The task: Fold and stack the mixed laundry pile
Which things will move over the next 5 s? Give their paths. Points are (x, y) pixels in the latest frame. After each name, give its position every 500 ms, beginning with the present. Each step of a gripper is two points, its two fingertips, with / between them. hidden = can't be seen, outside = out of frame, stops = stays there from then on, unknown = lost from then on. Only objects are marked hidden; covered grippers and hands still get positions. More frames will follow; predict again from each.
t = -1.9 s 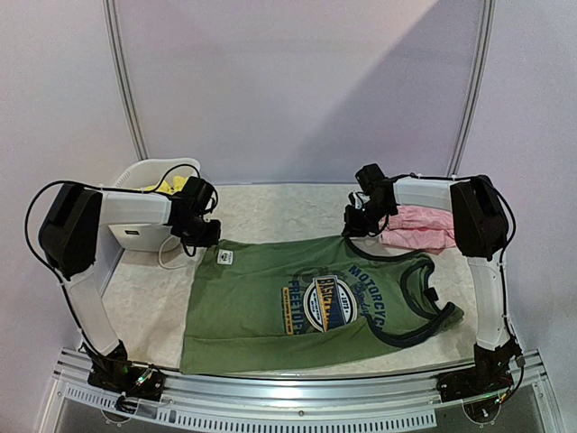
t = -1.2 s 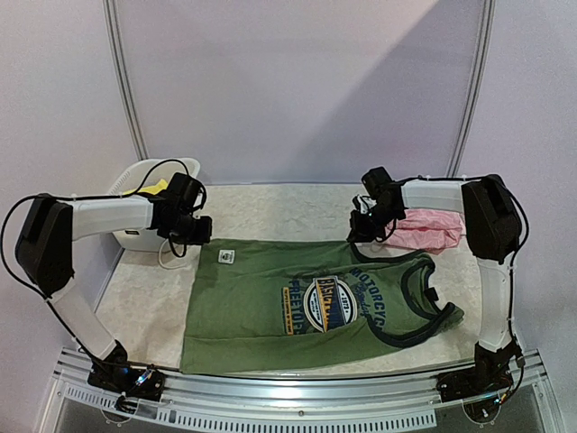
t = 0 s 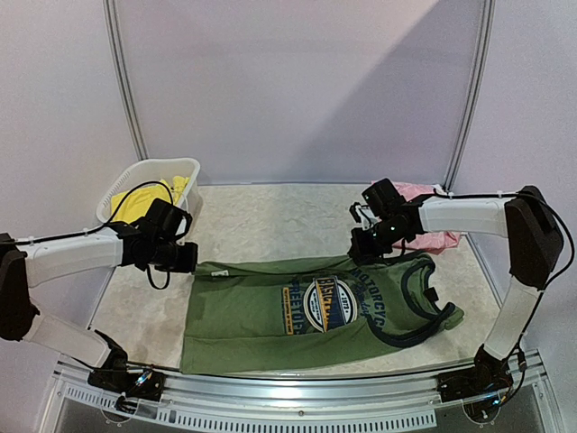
green tank top: (306, 312) (306, 314) (307, 316) (308, 318) (312, 318) (317, 318) (323, 318) (323, 318) (318, 316) (291, 313) (257, 312)
robot's left gripper: (194, 263)/(194, 263) (195, 273)/(195, 273) (193, 280)/(196, 280) (192, 269)/(198, 269) (205, 274)/(211, 275) (207, 277)/(211, 278) (208, 272)/(213, 273) (239, 257)/(243, 258) (243, 273)/(247, 274) (207, 285)/(212, 286) (191, 300)/(196, 301)
robot's right gripper: (350, 254)/(352, 254) (353, 268)/(355, 268) (355, 282)/(364, 281) (358, 265)/(368, 265) (340, 281)/(349, 280) (363, 288)/(373, 287) (378, 279)/(391, 279) (390, 300)/(410, 302) (384, 296)/(402, 298) (346, 284)/(363, 283) (292, 273)/(308, 272)

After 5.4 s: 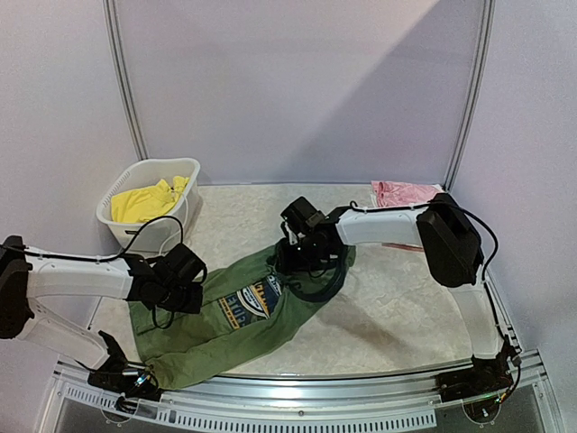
green tank top: (236, 312) (243, 294) (251, 280) (252, 277) (252, 277) (252, 277) (254, 278) (270, 281) (292, 284) (300, 286) (300, 286)
robot's left gripper: (191, 301)/(196, 302) (191, 294)/(197, 295) (187, 285)/(193, 285) (187, 283)/(192, 284) (179, 285)/(185, 284) (175, 294)/(181, 294) (181, 298)/(185, 296) (207, 312)/(211, 310) (261, 331)/(265, 330) (241, 323)/(256, 324) (211, 325)/(229, 331)
robot's right gripper: (279, 269)/(294, 268) (293, 239)/(306, 241) (296, 220)/(308, 224) (300, 216)/(314, 218) (317, 252)/(335, 252) (329, 259)/(341, 260) (336, 245)/(340, 246) (339, 224)/(343, 225) (343, 214)/(350, 215) (340, 211)/(352, 213) (331, 257)/(352, 256)

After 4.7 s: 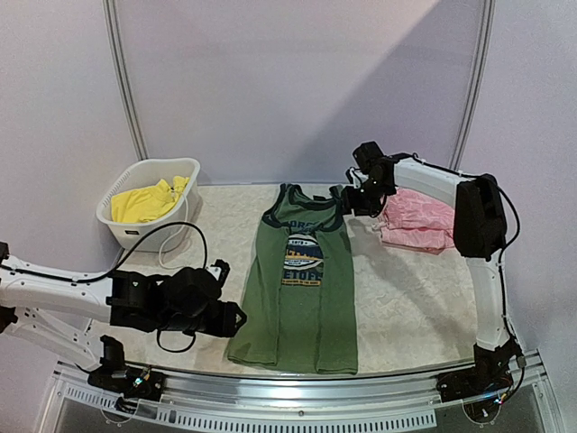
green tank top: (300, 286) (300, 286) (300, 286) (300, 286) (300, 286) (299, 287) (300, 288) (302, 290) (305, 281) (306, 261) (305, 254)
robot's left gripper: (227, 317)/(246, 320) (210, 333)/(227, 340) (217, 343)/(231, 349) (220, 346)/(232, 351) (224, 354)/(234, 358) (228, 356)/(237, 359) (234, 358)/(234, 358) (235, 363)/(235, 363) (249, 335)/(249, 335) (255, 287)/(255, 287) (259, 255)/(259, 255)
robot's right gripper: (339, 214)/(354, 215) (331, 281)/(356, 280) (345, 327)/(369, 327) (346, 348)/(366, 349) (344, 359)/(355, 360) (342, 368)/(350, 368) (345, 371)/(346, 371) (356, 374)/(357, 374) (365, 351)/(366, 351) (361, 297)/(362, 298) (357, 261)/(357, 261)

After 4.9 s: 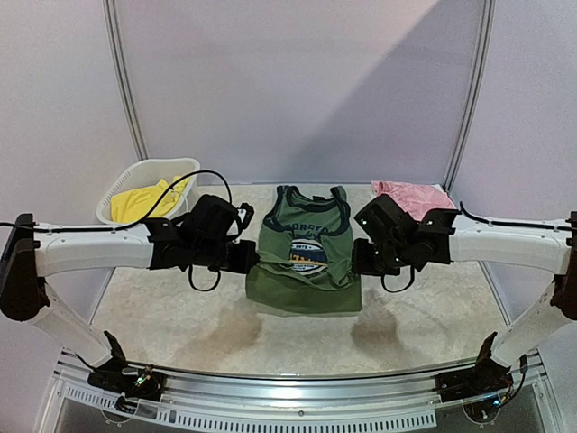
robot's left gripper: (257, 259)/(257, 259) (263, 241)/(263, 241) (271, 239)/(271, 239) (265, 238)/(265, 238) (261, 234)/(268, 235) (247, 219)/(265, 220) (271, 255)/(280, 257) (266, 274)/(274, 276) (263, 279)/(271, 281) (258, 271)/(267, 273) (259, 277)/(267, 279)
robot's right gripper: (357, 263)/(358, 263) (355, 249)/(356, 249) (354, 247)/(355, 247) (353, 245)/(354, 245) (341, 234)/(357, 237) (340, 225)/(357, 227) (319, 261)/(327, 260) (322, 246)/(329, 246) (316, 227)/(325, 228) (309, 253)/(319, 253) (319, 286)/(325, 286)

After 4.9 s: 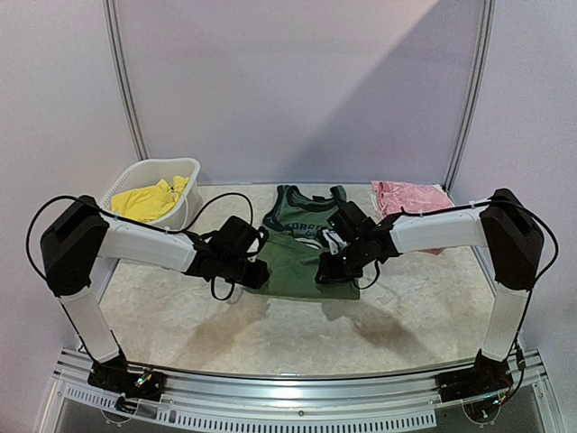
green tank top: (306, 248) (305, 250) (306, 256) (307, 263) (308, 269) stops
robot's left gripper: (259, 275)/(268, 278) (257, 284)/(265, 286) (257, 308)/(265, 310) (239, 307)/(252, 312) (213, 289)/(247, 300) (217, 310)/(241, 319) (237, 325)/(254, 329) (240, 330)/(253, 332) (247, 326)/(257, 328) (258, 325)/(260, 325) (262, 328)/(262, 328)
robot's right gripper: (316, 281)/(322, 280) (324, 293)/(329, 292) (332, 311)/(338, 310) (348, 309)/(358, 308) (360, 297)/(392, 297) (374, 311)/(400, 318) (363, 317)/(378, 323) (363, 320)/(368, 322) (366, 323)/(367, 323) stops

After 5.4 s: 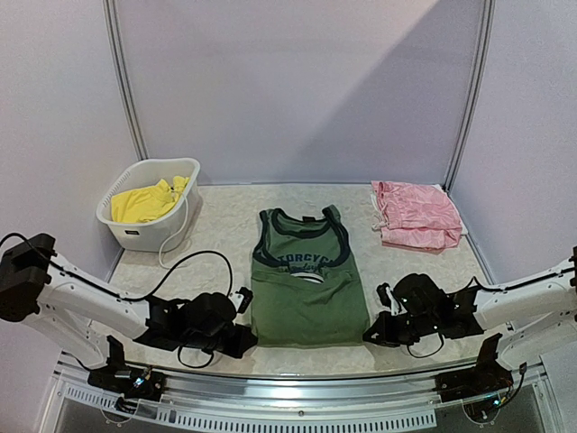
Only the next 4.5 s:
green tank top: (307, 282) (301, 290) (299, 288) (299, 275) (300, 264) (301, 259) (302, 249) (301, 243) (300, 238) (300, 234)
robot's left gripper: (256, 342)/(256, 342) (246, 356)/(246, 356) (245, 343)/(245, 343) (241, 318)/(241, 318) (236, 273)/(236, 273) (243, 248)/(243, 248) (248, 221)/(248, 221) (250, 214)/(250, 214) (251, 214)/(251, 214) (248, 203)/(261, 201)
robot's right gripper: (364, 338)/(365, 338) (361, 347)/(362, 347) (362, 329)/(363, 329) (362, 304)/(363, 304) (364, 257)/(365, 257) (359, 229)/(360, 229) (352, 207)/(353, 207) (343, 201)/(343, 201) (338, 204)/(339, 204) (321, 186)/(338, 191)

